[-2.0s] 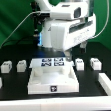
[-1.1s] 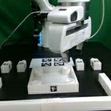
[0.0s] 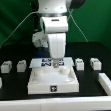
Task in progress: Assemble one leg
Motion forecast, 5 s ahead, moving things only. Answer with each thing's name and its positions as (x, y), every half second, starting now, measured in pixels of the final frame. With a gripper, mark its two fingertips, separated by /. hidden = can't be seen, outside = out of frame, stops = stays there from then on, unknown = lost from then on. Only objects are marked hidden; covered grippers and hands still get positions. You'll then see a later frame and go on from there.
white square tabletop: (53, 80) (53, 80) (53, 80) (53, 80) (53, 80) (52, 80) (52, 80) (60, 82) (78, 83) (79, 86) (77, 86)
gripper: (55, 67)/(53, 59) (46, 72)/(45, 65) (49, 73)/(49, 65) (46, 75)/(47, 67) (47, 72)/(47, 70) (46, 71)/(47, 70) (46, 71)/(47, 70) (51, 72)/(51, 72) (68, 72)/(68, 71) (70, 76)/(70, 75) (70, 76)/(70, 75)

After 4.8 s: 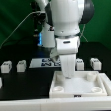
gripper: (70, 76)/(70, 75) (70, 76)/(71, 75) (69, 77)/(69, 76) (76, 77)/(76, 77) (79, 78)/(78, 77) (79, 81)/(78, 74) (79, 81)/(78, 74) (79, 75)/(80, 69) (79, 63)/(88, 59) (94, 58)/(108, 54) (93, 58)/(107, 54)

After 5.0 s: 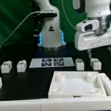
gripper: (93, 58)/(107, 54) (103, 55)/outside (100, 58)/outside (94, 62)/(109, 59) (93, 63)/(108, 60) (87, 63)/(102, 60) (87, 64)/(101, 62) (85, 65)/(99, 63) (89, 64)/(96, 63) stops

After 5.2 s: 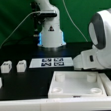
white table leg with tags: (95, 64) (98, 51) (101, 41) (105, 38) (109, 37) (110, 41) (110, 60) (103, 68) (98, 75) (96, 76) (95, 75)
gripper: (90, 64)/(96, 63) (95, 51)/(102, 50) (95, 38)/(103, 37) (97, 38)/(105, 36) (105, 35)/outside (110, 35)/outside (105, 57)/outside (98, 66)/(107, 64) (91, 74)/(100, 72) (89, 75)/(99, 73) (87, 74)/(97, 73)

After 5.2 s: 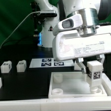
white table leg with tags: (95, 75) (96, 75) (97, 77) (98, 79) (99, 80) stops
gripper: (88, 74)/(97, 72) (88, 73)/(97, 71) (91, 73)/(100, 71) (92, 77)/(101, 75) (93, 77)/(102, 75) (88, 78)/(106, 74) (87, 78)/(107, 74) (90, 73)/(109, 68) (95, 70)/outside (95, 74)/outside (89, 80)/(109, 73)

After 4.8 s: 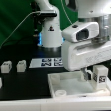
white square tabletop: (77, 87) (77, 87) (77, 87) (78, 87) (80, 87) (81, 88) stops
white table leg with tags: (100, 80) (100, 80) (99, 80) (99, 80) (99, 81) (101, 81) (103, 82) stops
gripper: (90, 79)/(109, 72) (93, 79)/(105, 74) (95, 78)/(104, 75) (93, 78)/(104, 76) (94, 78)/(104, 78) (96, 77)/(104, 79) (99, 77)/(103, 80) (100, 74)/outside (99, 76)/outside (96, 80)/outside (93, 82)/outside

